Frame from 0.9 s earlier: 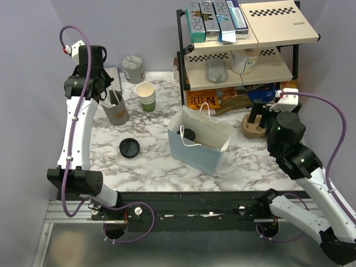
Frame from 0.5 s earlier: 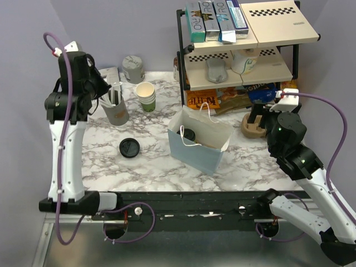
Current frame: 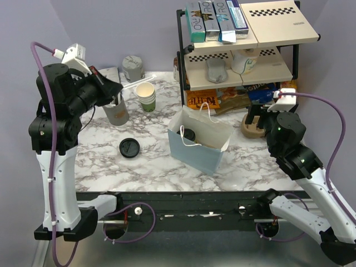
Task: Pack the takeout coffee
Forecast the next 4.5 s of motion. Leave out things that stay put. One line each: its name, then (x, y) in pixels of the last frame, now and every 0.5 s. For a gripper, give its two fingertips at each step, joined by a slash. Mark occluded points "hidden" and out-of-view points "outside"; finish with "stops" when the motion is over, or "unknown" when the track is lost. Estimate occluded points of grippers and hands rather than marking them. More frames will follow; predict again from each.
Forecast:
white wrapped straw: (137, 83) (188, 89) (182, 105) (170, 108) (180, 120) (195, 129) (204, 128) (207, 131) hidden hidden
robot's left gripper: (121, 85)/(121, 85) (167, 85)/(167, 85) (164, 101)/(164, 101) (151, 106)/(151, 106) (163, 114)/(163, 114) (186, 120)/(186, 120) (195, 120)/(195, 120) (196, 119)/(204, 125) (187, 106)/(205, 117) (115, 90)/(139, 84)
robot's right gripper: (251, 105)/(275, 106) (249, 106)/(273, 107) (248, 109)/(271, 108) (246, 111)/(270, 110) (246, 111)/(269, 110) (246, 111)/(269, 110) stops

